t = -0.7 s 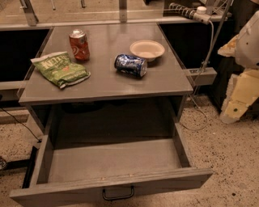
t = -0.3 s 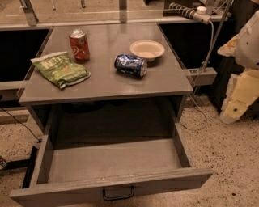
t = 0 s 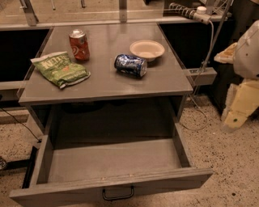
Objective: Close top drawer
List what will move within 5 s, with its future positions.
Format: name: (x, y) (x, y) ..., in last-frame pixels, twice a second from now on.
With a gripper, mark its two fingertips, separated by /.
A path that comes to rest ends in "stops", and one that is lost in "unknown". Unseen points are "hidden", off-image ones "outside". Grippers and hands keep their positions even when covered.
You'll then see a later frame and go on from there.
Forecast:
grey top drawer with black handle: (113, 152) (113, 152) (113, 152) (113, 152) (113, 152) (113, 152) (113, 152) (112, 151) (112, 149) (112, 149) (112, 146)
robot gripper with yellow fingers: (214, 59)/(227, 129) (207, 79)/(224, 155) (201, 105)/(215, 165) (195, 135)/(204, 168) (190, 164)/(193, 170) (181, 170)/(184, 176) (173, 177)/(175, 182) (164, 182)/(165, 187) (161, 183)/(162, 188) (161, 184)/(162, 189) (161, 175)/(167, 198)

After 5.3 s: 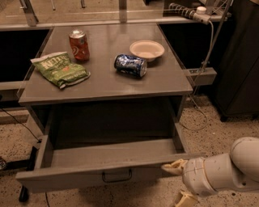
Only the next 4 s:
grey top drawer with black handle: (112, 142) (111, 133) (111, 129) (111, 123) (110, 120) (110, 120) (110, 120) (110, 119) (110, 114)
robot gripper with yellow fingers: (162, 167)/(172, 205) (156, 159)/(158, 190) (149, 152)/(149, 161) (149, 145)/(149, 150) (149, 143)/(149, 147) (149, 143)/(149, 147) (150, 136)/(149, 156) (153, 127)/(154, 169) (155, 119)/(154, 168)

